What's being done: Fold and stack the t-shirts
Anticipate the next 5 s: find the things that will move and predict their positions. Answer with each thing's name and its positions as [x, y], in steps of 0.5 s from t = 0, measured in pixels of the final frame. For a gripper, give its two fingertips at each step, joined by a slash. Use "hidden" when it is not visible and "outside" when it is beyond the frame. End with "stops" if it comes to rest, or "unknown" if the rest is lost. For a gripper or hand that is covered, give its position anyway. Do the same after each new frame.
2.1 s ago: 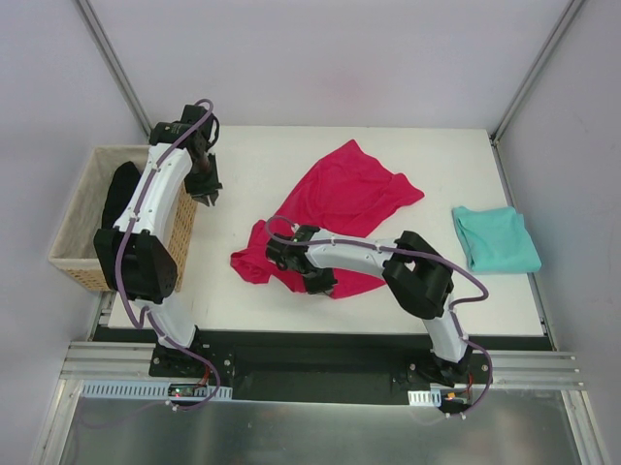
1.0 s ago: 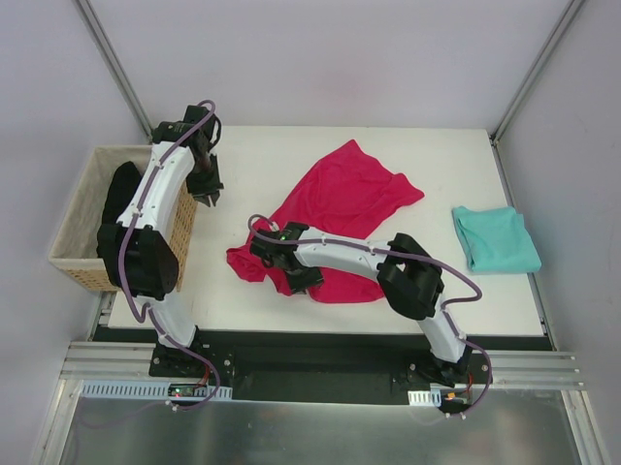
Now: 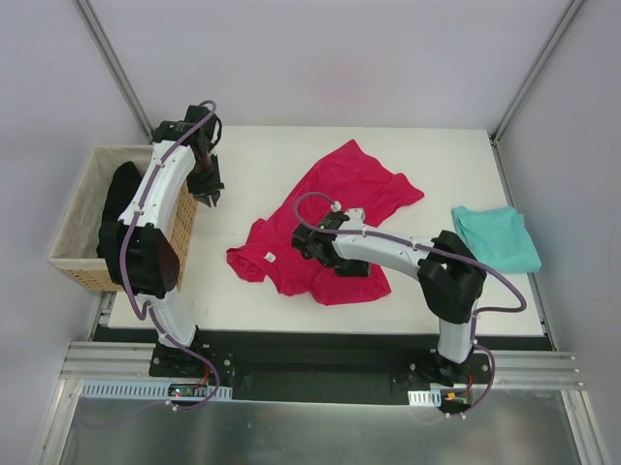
crimson t-shirt: [325, 229] [325, 229] [325, 229] [325, 229] [322, 230] [319, 232] [318, 233] [319, 232] [318, 233] [317, 234] [307, 246]
robot's right gripper: [359, 272]/[369, 272] [375, 251]/[384, 252] [395, 209]/[395, 209] [408, 203]/[408, 203] [403, 201]/[403, 201] [368, 193]/[368, 193] [347, 197]/[347, 197] [397, 188]/[401, 188] [346, 188]/[347, 188] [335, 209]/[335, 209] [315, 218]/[315, 218]

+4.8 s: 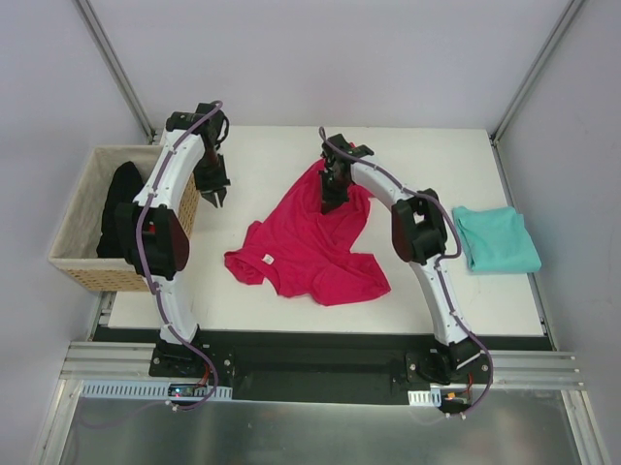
crimson t-shirt: [314, 237] [290, 267] [286, 287] [287, 279] [287, 279] stops
robot's left gripper: [218, 205]/[220, 204] [218, 204]/[221, 204] [221, 204]/[223, 203] [222, 203]/[224, 202] [223, 204]/[225, 203] [225, 205]/[228, 204] [230, 201]/[233, 200] [256, 196]/[259, 196] [294, 217]/[296, 217] [292, 227]/[295, 227] [286, 226]/[289, 226]
robot's right gripper: [322, 214]/[322, 214] [296, 242]/[296, 242] [295, 255]/[297, 254] [324, 201]/[327, 201] [321, 213]/[325, 212] [317, 207]/[321, 208] [302, 196]/[314, 198] [340, 156]/[343, 156] [352, 180]/[353, 180] [353, 174]/[354, 174] [353, 174]/[354, 174]

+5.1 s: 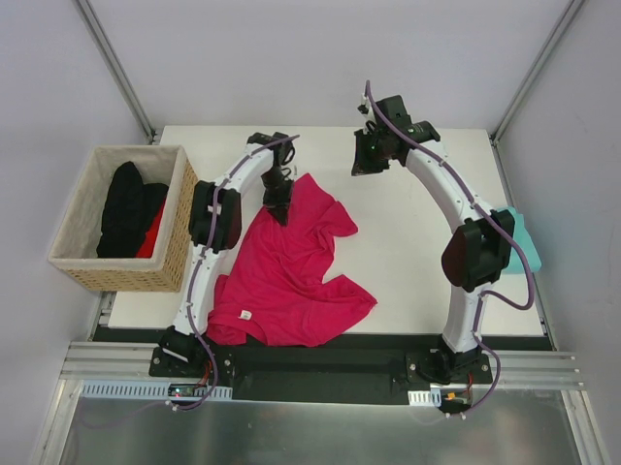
crimson t-shirt: [287, 274] [284, 269] [282, 265] [282, 264] [282, 264] [282, 264] [282, 264] [282, 264] [283, 264] [300, 259] [309, 253]
robot's left gripper: [283, 224]/[286, 224] [259, 209]/[262, 208] [249, 197]/[252, 196] [279, 186]/[283, 185] [292, 196]/[296, 196] [281, 179]/[285, 179] [270, 173]/[274, 173] [263, 171]/[267, 171] [256, 165]/[260, 165] [255, 165]/[259, 165] [251, 168]/[255, 168]
robot's right gripper: [353, 173]/[354, 173] [352, 165]/[354, 165] [352, 168]/[354, 168] [350, 209]/[364, 209] [354, 223]/[365, 223] [339, 257]/[339, 257] [326, 290]/[326, 290] [321, 301]/[321, 301] [325, 305]/[325, 305] [346, 290]/[346, 290] [352, 263]/[352, 263]

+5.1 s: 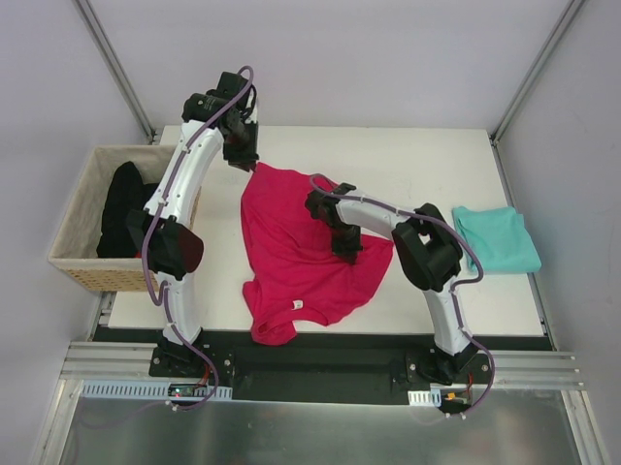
robot's left gripper: [250, 168]/[254, 168] [253, 169]/[258, 169] [263, 176]/[268, 175] [278, 189]/[278, 189] [287, 197]/[287, 197] [290, 219]/[290, 219] [282, 233]/[283, 233] [277, 242]/[277, 242] [278, 243]/[278, 243] [284, 212]/[291, 210] [274, 207]/[276, 206]
robot's right gripper: [354, 262]/[354, 262] [369, 245]/[370, 246] [366, 227]/[373, 227] [370, 219]/[370, 219] [372, 211]/[372, 211] [373, 204]/[373, 204] [375, 203]/[375, 203] [377, 208]/[377, 208] stops

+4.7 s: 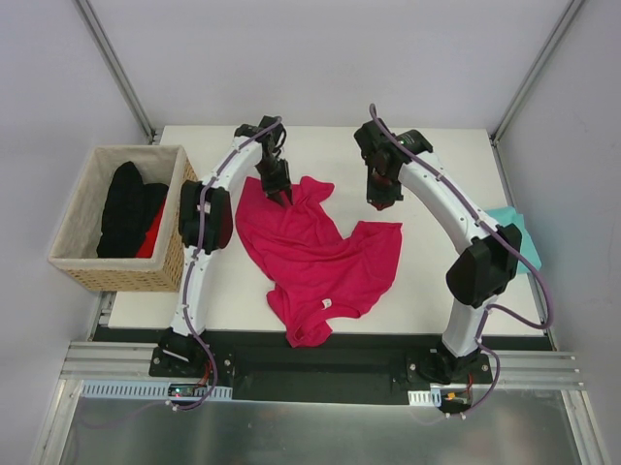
crimson t-shirt: [316, 258] [311, 252] [308, 248] [308, 247] [308, 247] [310, 245] [318, 232] [321, 223] stops
robot's left gripper: [285, 205]/[291, 203] [264, 203]/[266, 202] [248, 191]/[249, 190] [250, 176]/[251, 175] [246, 160]/[247, 159] [233, 161]/[234, 160] [230, 166]/[231, 166] [228, 171]/[229, 170] [229, 177]/[230, 177] [232, 185]/[233, 185] [237, 207]/[240, 206]
robot's right gripper: [380, 208]/[380, 208] [380, 204]/[380, 204] [375, 202]/[375, 202] [366, 244]/[366, 244] [363, 273]/[363, 273] [368, 266]/[368, 266] [379, 229]/[379, 229] [402, 198]/[403, 198] [399, 214]/[410, 215] [369, 259]/[381, 258] [362, 258]/[374, 257]

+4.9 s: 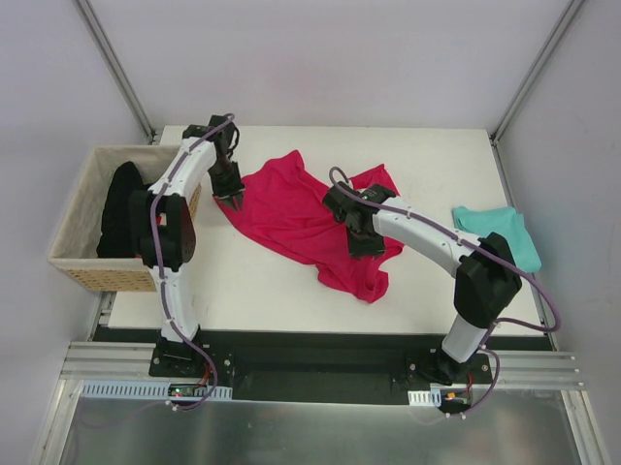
robot's left gripper: [237, 209]/[240, 208] [229, 194]/[233, 193] [222, 207]/[225, 206] [231, 203]/[231, 203] [230, 188]/[231, 188] [230, 186]/[230, 186] [242, 186]/[242, 186] [261, 203]/[263, 202] [260, 188]/[263, 187] [261, 181]/[263, 180] [260, 191]/[262, 190]
robot's right gripper: [362, 258]/[374, 257] [362, 251]/[374, 250] [360, 242]/[372, 241] [362, 239]/[374, 239] [360, 239]/[371, 239] stops

